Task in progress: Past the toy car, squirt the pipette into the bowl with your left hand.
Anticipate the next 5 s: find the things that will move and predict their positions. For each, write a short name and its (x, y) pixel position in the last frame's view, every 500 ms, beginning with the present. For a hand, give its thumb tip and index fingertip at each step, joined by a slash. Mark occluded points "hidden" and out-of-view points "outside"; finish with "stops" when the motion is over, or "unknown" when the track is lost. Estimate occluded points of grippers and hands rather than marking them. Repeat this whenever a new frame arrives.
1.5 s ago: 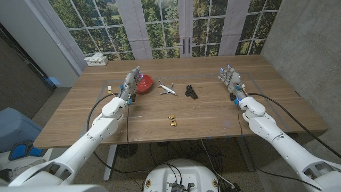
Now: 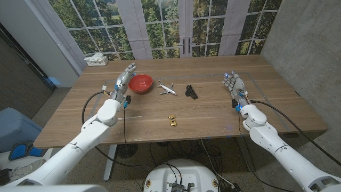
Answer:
left robot hand: (135, 67)/(134, 63) (133, 68)/(131, 63) (131, 69)/(128, 63) (129, 70)/(125, 63) (127, 72)/(122, 64) (124, 75)/(119, 67) (123, 79)/(118, 71) (123, 83)/(118, 75) (123, 88)/(118, 79) (122, 93)/(118, 83) (122, 96)/(118, 86)
right robot hand: (232, 71)/(225, 74) (230, 72)/(224, 75) (227, 73)/(222, 76) (225, 74)/(220, 77) (223, 73)/(219, 77) (222, 73)/(217, 76) (221, 73)/(216, 76) (220, 73)/(215, 76) (219, 73)/(214, 76) (218, 75)/(214, 77) (216, 75)/(211, 78)

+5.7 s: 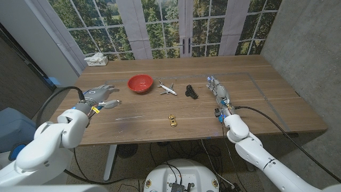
left robot hand: (120, 102)/(119, 90) (119, 106)/(118, 93) (118, 109)/(117, 98) (116, 110)/(115, 102) (117, 112)/(116, 104) (117, 113)/(116, 106) (117, 115)/(115, 108) (116, 116)/(114, 109) (116, 119)/(114, 110) (117, 119)/(116, 112) (119, 118)/(117, 113)
right robot hand: (212, 76)/(208, 78) (208, 78)/(205, 80) (205, 79)/(202, 81) (202, 82)/(199, 82) (198, 83)/(195, 83) (195, 84)/(192, 84) (192, 85)/(190, 84) stops

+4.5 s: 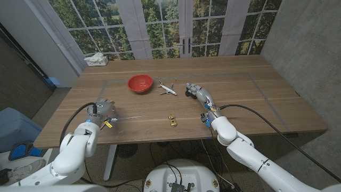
clear plastic pipette: (129, 118) (129, 118) (130, 117) (131, 116) (131, 116) (132, 117) (131, 114) (130, 109) (131, 102) (131, 96) (132, 90)
left robot hand: (117, 119)/(116, 112) (119, 118)/(117, 113) (121, 117)/(118, 114) (122, 117)/(119, 114) (124, 117)/(119, 114) (125, 118)/(120, 114) (124, 116)/(120, 111) (122, 112)/(119, 106) (122, 106)/(120, 99) (122, 99)/(122, 91) (122, 92)/(123, 84)

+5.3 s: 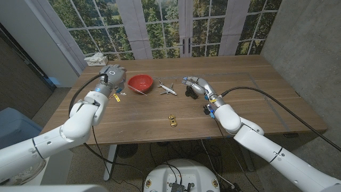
clear plastic pipette: (133, 88) (133, 83) (133, 79) (134, 75) (136, 73) (137, 72) (138, 72) (139, 71) stops
left robot hand: (122, 90)/(124, 81) (123, 84)/(125, 76) (123, 79)/(126, 70) (124, 74)/(129, 65) (126, 70)/(132, 60) (128, 69)/(134, 58) (130, 67)/(136, 57) (131, 67)/(137, 57) (132, 67)/(138, 57) stops
right robot hand: (182, 81)/(184, 78) (179, 81)/(181, 78) (176, 80)/(179, 77) (173, 78)/(175, 76) (170, 77)/(172, 75) (166, 75)/(168, 73) (164, 74)/(165, 72) (161, 74)/(162, 72) (157, 74)/(159, 72) (155, 73)/(157, 72) (152, 72)/(155, 72)

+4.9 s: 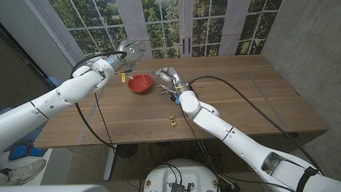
right robot hand: (152, 72)/(155, 72) (150, 72)/(153, 72) (148, 72)/(151, 72) (147, 73)/(150, 73) (146, 74)/(148, 74) (144, 75)/(147, 74) stops

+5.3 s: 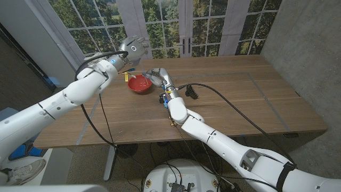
clear plastic pipette: (143, 70) (144, 70) (147, 68) (150, 66) (152, 64) (152, 64) (151, 63) stops
left robot hand: (137, 64)/(147, 52) (140, 53)/(144, 43) (136, 47)/(134, 38) (133, 41)/(124, 34) (132, 44)/(123, 41) (135, 48)/(128, 47) (138, 49)/(132, 51) (142, 49)/(137, 55) (146, 50)/(143, 56) (149, 51)/(148, 57) (152, 52)/(152, 58)
right robot hand: (143, 74)/(145, 73) (144, 73)/(146, 72) (147, 71)/(148, 70) (150, 69)/(151, 68) (151, 68)/(153, 66) (151, 67)/(153, 66) (150, 67)/(152, 66) (149, 67)/(150, 66) stops

